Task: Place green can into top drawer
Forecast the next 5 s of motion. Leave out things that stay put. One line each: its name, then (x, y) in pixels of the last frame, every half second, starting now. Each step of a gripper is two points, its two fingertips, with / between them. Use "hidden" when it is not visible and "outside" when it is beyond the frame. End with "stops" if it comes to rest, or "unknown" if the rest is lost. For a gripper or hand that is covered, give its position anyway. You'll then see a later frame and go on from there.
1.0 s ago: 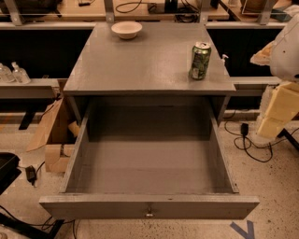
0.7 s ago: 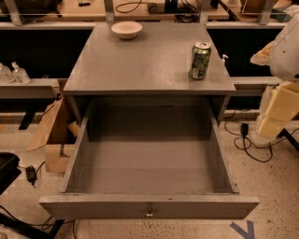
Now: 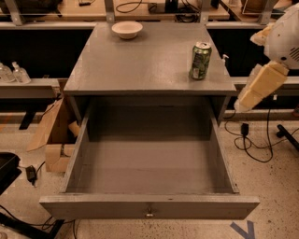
robot gripper with yellow fingers: (240, 109)/(252, 39) (229, 80)/(260, 24) (221, 68)/(260, 21) (219, 66)/(259, 20) (206, 62)/(245, 23) (189, 57)/(228, 28) (182, 57)/(219, 32) (180, 57)/(211, 38) (183, 54)/(199, 43) (184, 54)/(197, 44) (185, 54)/(195, 44)

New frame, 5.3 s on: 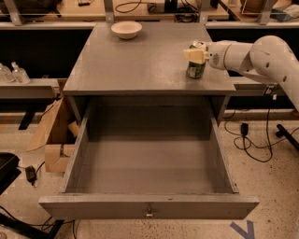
green can: (197, 60) (194, 60) (187, 62) (178, 70) (167, 92) (157, 114) (153, 123) (151, 131) (148, 139) (147, 143) (148, 146)
robot gripper with yellow fingers: (185, 54)/(194, 44) (182, 55)/(191, 44) (174, 58)/(186, 45) (164, 68)/(178, 52) (153, 91)/(167, 75) (143, 114)/(156, 97) (140, 123)/(152, 107) (137, 131)/(149, 115) (135, 138)/(146, 123) (133, 143)/(147, 125) (130, 149)/(152, 122)

